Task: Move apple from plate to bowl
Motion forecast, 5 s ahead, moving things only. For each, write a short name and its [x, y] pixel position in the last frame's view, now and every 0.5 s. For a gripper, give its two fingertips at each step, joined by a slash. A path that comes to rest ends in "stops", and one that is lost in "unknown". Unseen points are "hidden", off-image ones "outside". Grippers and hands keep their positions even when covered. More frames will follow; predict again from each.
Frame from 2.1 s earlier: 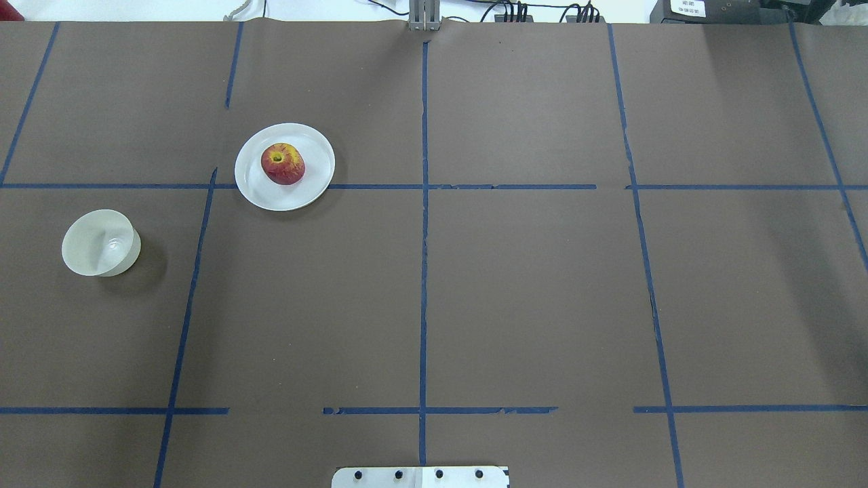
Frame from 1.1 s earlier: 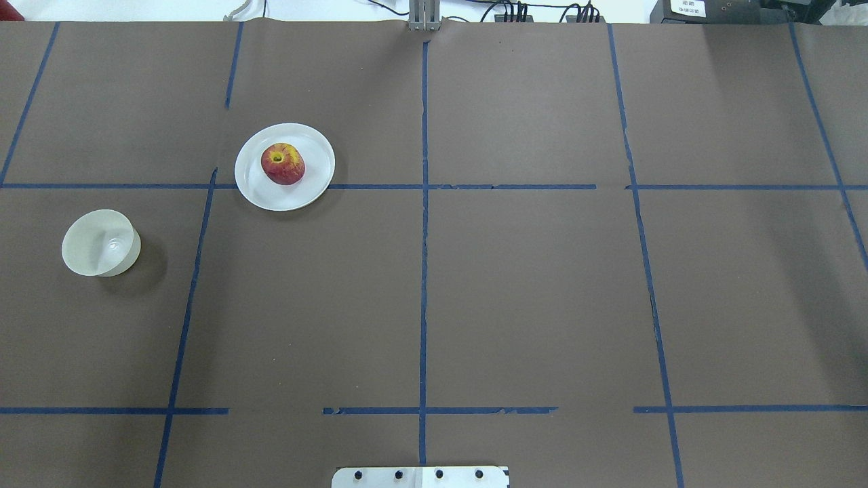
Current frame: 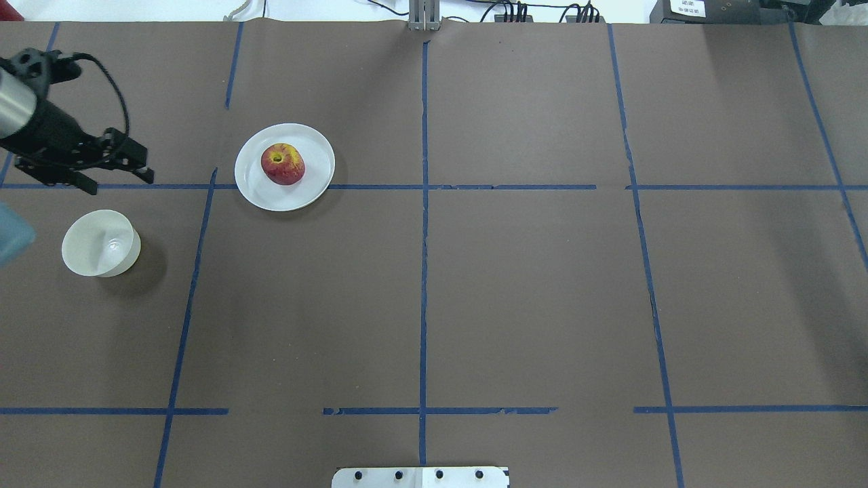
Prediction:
red and yellow apple: [282, 164] [282, 164] [282, 164] [281, 161] [278, 156] [250, 163] [146, 204] [88, 241] [83, 246] [96, 240] [99, 242]
robot's left gripper: [103, 187]/[155, 177] [228, 162]/[277, 151] [250, 165]/[297, 155] [259, 166]/[305, 157] [265, 172]/[308, 164] [246, 156]/[283, 149] [131, 204]/[172, 202] [77, 239]/[117, 241] [72, 247]/[111, 248] [86, 240]/[124, 241] [86, 243]/[124, 244]

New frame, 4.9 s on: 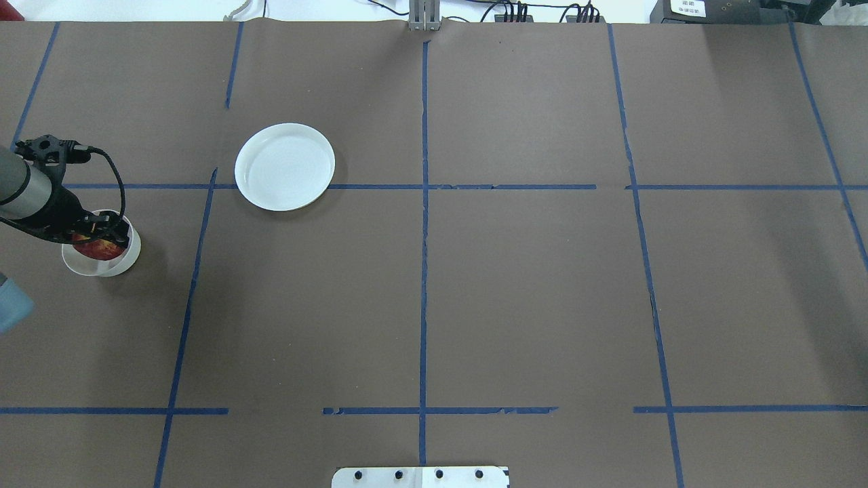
robot's left gripper: [87, 242]/[125, 243] [85, 245]/[123, 245] [71, 239]/[123, 239] outside/[26, 220] outside outside outside outside outside outside outside

